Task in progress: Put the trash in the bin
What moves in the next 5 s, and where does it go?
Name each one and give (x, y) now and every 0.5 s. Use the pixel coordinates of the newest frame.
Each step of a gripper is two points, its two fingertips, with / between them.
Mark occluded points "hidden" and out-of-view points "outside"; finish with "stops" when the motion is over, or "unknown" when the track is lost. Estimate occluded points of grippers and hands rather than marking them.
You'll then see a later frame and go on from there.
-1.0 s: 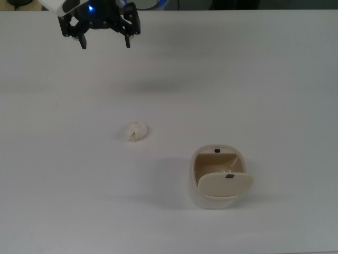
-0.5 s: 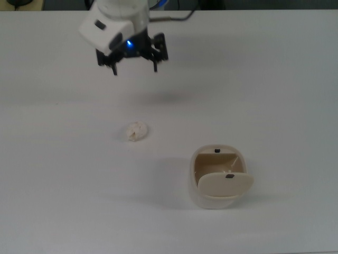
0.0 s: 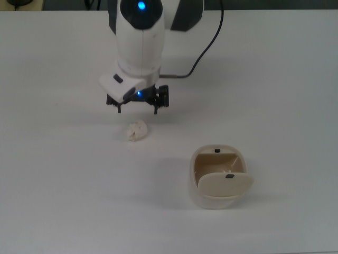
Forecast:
crumpled white paper ball: (137, 131) (137, 131) (134, 132) (132, 132) (156, 125) (199, 133) (212, 144) hidden hidden hidden hidden
gripper: (119, 113)/(152, 114) (116, 127)/(147, 129) (119, 134)/(143, 135) (126, 138)/(135, 139) (147, 133)/(147, 133) (207, 150)/(208, 150) (200, 159)/(216, 164) (187, 150)/(221, 161) (155, 97)/(191, 104) (102, 57)/(140, 62) (58, 35)/(98, 40)

